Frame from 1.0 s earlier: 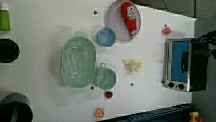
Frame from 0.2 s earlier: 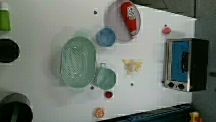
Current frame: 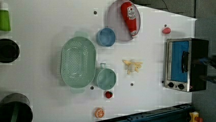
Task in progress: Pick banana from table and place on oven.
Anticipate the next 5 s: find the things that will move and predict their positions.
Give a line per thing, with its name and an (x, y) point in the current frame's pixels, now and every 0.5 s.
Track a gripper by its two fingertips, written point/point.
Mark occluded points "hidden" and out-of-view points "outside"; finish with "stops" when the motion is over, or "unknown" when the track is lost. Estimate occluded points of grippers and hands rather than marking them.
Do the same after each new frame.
peeled toy banana: (133, 66) (133, 66) (133, 66) (133, 67) (135, 66) (140, 63) (171, 57) (201, 55) (209, 62) (207, 67) (203, 67)
black two-finger gripper: (192, 62)/(199, 77) (152, 60)/(162, 72) (143, 57)/(152, 68) (132, 61)/(139, 70) (129, 63)/(135, 70) (134, 62)/(140, 66) (166, 55)/(174, 60) (199, 51)/(204, 59) (206, 58)/(212, 64) (204, 64)/(210, 70) (200, 63)/(208, 72)

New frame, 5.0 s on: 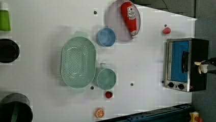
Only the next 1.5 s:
black two-finger gripper: (199, 63)/(207, 71) (207, 64)/(215, 76) (201, 58)/(210, 71) (195, 51)/(205, 67)

